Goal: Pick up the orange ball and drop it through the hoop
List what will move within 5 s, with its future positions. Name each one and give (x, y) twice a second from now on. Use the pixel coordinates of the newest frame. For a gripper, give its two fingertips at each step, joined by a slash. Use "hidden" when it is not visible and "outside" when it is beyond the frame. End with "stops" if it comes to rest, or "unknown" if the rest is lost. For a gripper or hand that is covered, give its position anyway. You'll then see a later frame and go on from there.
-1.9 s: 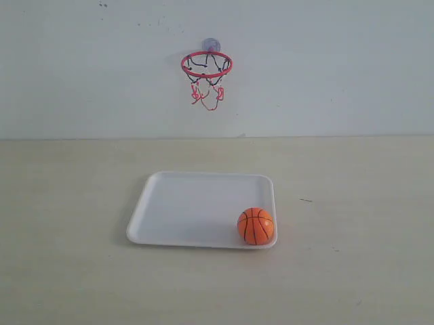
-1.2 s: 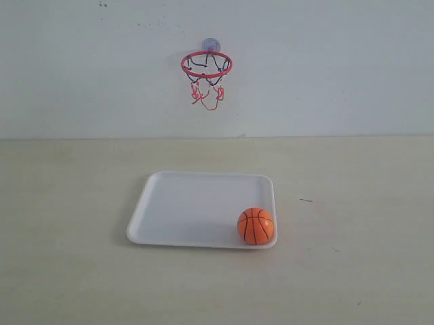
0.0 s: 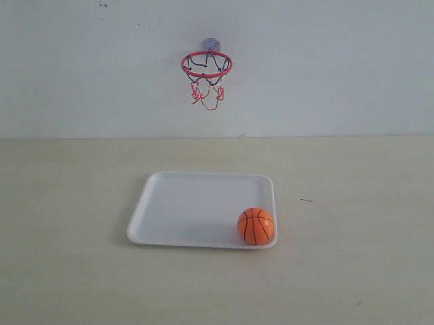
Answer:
small orange basketball: (256, 226) (256, 226) (256, 226) (256, 226) (256, 226) (252, 215) (245, 195) (245, 134) (250, 53) (217, 35) (214, 43)
robot's right gripper: outside outside outside (286, 196)/(287, 196) (241, 215)/(282, 208) (233, 229)/(273, 224) (238, 224)/(265, 221) (240, 138)/(266, 128) (248, 54)/(267, 55) (212, 36)/(232, 32) (209, 43)/(227, 43)

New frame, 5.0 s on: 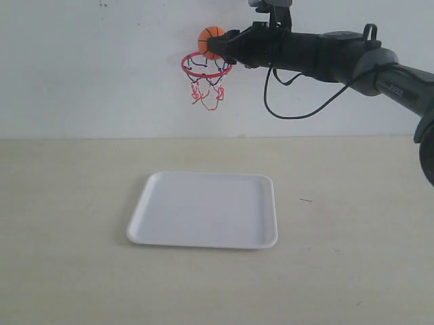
small orange basketball: (214, 43) (206, 52) (208, 52) (207, 60) (199, 101) (190, 142) (193, 153) (198, 156) (201, 158) stops
robot's right gripper: (209, 43)/(227, 43) (202, 53)/(220, 52) (202, 54)/(220, 52) (205, 52)/(223, 52) (212, 50)/(220, 51) (271, 54)/(271, 54) (323, 117)/(323, 117) (341, 201)/(342, 202) (344, 170)/(345, 170) outside outside

